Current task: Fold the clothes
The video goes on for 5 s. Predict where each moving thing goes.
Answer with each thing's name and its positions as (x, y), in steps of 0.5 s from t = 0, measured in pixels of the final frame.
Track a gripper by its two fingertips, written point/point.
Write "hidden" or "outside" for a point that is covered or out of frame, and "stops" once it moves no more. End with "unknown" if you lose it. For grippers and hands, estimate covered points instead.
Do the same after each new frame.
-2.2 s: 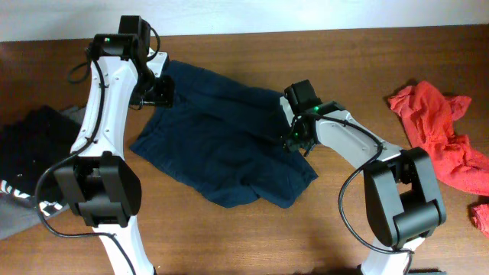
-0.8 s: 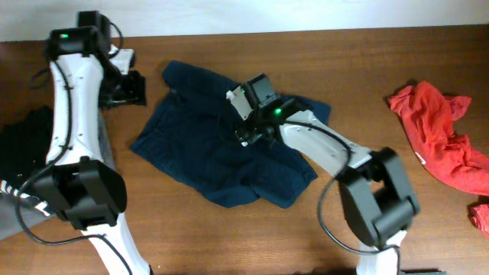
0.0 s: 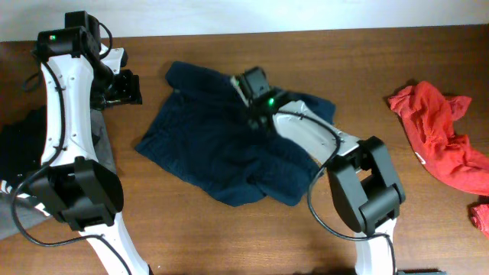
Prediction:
navy blue shorts: (235, 134) (237, 127) (239, 120) (240, 117) stops
robot's left gripper: (114, 105)/(140, 102) (115, 107)/(141, 103) (115, 109)/(141, 105) (115, 108)/(141, 105) (114, 108)/(141, 105) (102, 112)/(128, 109) (74, 100)/(105, 95) (113, 131)/(136, 126) (118, 125)/(144, 120) (142, 135)/(163, 134) (153, 149)/(167, 148)
robot's right gripper: (258, 100)/(260, 98) (314, 56)/(336, 52) (308, 100)/(314, 99) (289, 89)/(290, 88) (369, 59)/(371, 59) (335, 72)/(350, 74) (332, 90)/(361, 91) (304, 146)/(328, 146) (299, 167)/(337, 168) (303, 176)/(326, 180) (301, 174)/(319, 178)

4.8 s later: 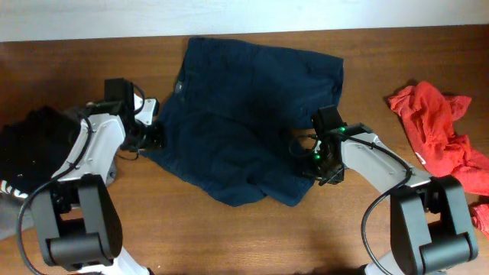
navy blue shorts: (242, 116) (242, 116) (245, 116) (248, 117) (251, 117) (251, 118) (251, 121) (260, 128) stops
robot's left gripper: (151, 144)/(165, 143) (155, 152)/(169, 151) (156, 152)/(169, 151) (156, 152)/(169, 151) (156, 152)/(169, 151) (156, 152)/(169, 151) (156, 152)/(169, 151) (156, 152)/(169, 151) (154, 155)/(172, 154) (158, 156)/(168, 156) (155, 160)/(176, 158)
robot's right gripper: (302, 175)/(318, 178) (305, 174)/(316, 176) (327, 166)/(327, 166) (327, 125)/(328, 125) (329, 132)/(353, 136) (302, 168)/(326, 172) (291, 189)/(291, 189) (304, 166)/(335, 169) (332, 160)/(334, 160) (357, 147)/(358, 147) (337, 139)/(357, 149)

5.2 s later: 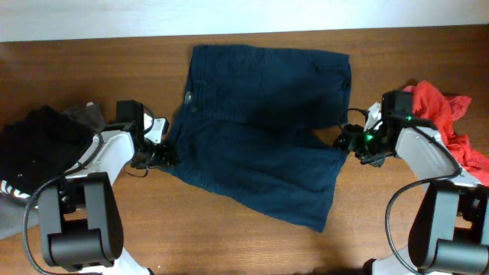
navy blue shorts: (260, 130) (259, 130) (256, 130) (252, 131) (251, 133) (250, 134) (248, 135) (247, 136) (247, 136) (247, 136) (244, 144)
robot's left gripper: (158, 161)/(177, 160) (169, 163)/(169, 163) (162, 168)/(162, 168) (154, 169)/(164, 167) (154, 169)/(165, 166) (158, 168)/(158, 168) (152, 164)/(152, 164) (136, 153)/(156, 148) (149, 113)/(171, 113) (182, 96)/(190, 97) (187, 117)/(190, 117)
robot's right gripper: (335, 144)/(355, 154) (341, 149)/(343, 150) (351, 139)/(351, 139) (328, 168)/(345, 179) (301, 207)/(313, 214) (308, 224)/(310, 225) (318, 221)/(321, 223) (326, 190)/(331, 197) (340, 127)/(347, 131) (316, 106)/(316, 106) (321, 116)/(321, 116)

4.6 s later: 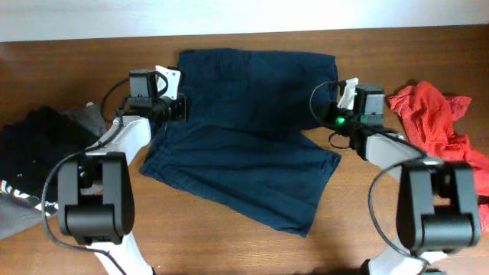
navy blue shorts: (247, 136) (243, 146) (233, 160) stops
robot's left gripper: (184, 100)/(190, 101) (186, 121)/(188, 121) (168, 141)/(169, 141) (160, 113)/(169, 112) (165, 104)/(175, 104) (173, 113)/(182, 113) (173, 113)/(182, 113) (173, 113)/(182, 112) (175, 114)/(186, 113) (139, 80)/(158, 79) (118, 125)/(135, 123)
robot's right gripper: (316, 108)/(316, 108) (322, 118)/(322, 118) (344, 147)/(344, 147) (320, 92)/(336, 97) (302, 89)/(312, 93) (327, 87)/(331, 90) (316, 95)/(319, 97) (296, 119)/(298, 119) (344, 114)/(346, 115) (344, 97)/(354, 100) (345, 131)/(363, 136)

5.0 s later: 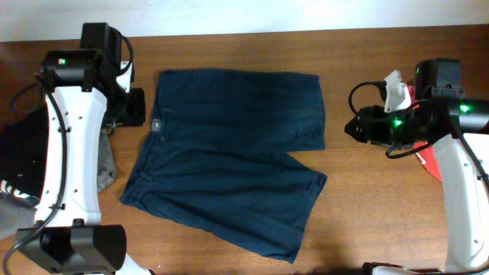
robot's left gripper: (118, 125)/(135, 123) (111, 175)/(137, 169) (118, 213)/(142, 198) (116, 211)/(141, 193) (133, 204)/(138, 200) (133, 206)/(139, 201) (134, 209)/(141, 205) stops
robot's right gripper: (345, 131)/(363, 136) (333, 163)/(353, 164) (324, 192)/(342, 195) (321, 196)/(340, 199) (306, 209)/(326, 209) (295, 247)/(318, 250) (283, 259)/(301, 262) (283, 265)/(302, 269) (284, 265)/(303, 269) (284, 254)/(308, 256) (294, 250)/(302, 251)

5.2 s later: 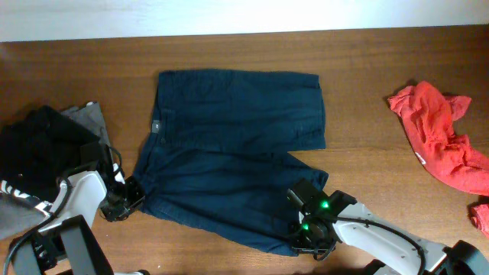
navy blue shorts: (230, 159) (230, 159) (231, 157) (236, 146) (237, 146) (238, 146) (236, 146) (233, 146) (226, 144) (223, 137) (222, 130)
robot's left gripper: (134, 210)/(141, 205) (134, 210)/(141, 205) (134, 211)/(141, 206) (140, 207)/(140, 207) (133, 211)/(153, 198) (137, 215)/(152, 203) (144, 218)/(150, 212) (137, 204)/(137, 204) (124, 196)/(124, 196) (114, 161)/(114, 161) (123, 122)/(123, 122)
robot's right gripper: (293, 249)/(301, 250) (288, 251)/(295, 250) (298, 251)/(298, 251) (316, 214)/(316, 214) (317, 212)/(318, 212) (317, 211)/(318, 211) (317, 211)/(317, 211) (319, 210)/(319, 210) (326, 198)/(327, 198) (309, 133)/(309, 133) (315, 90)/(316, 90)

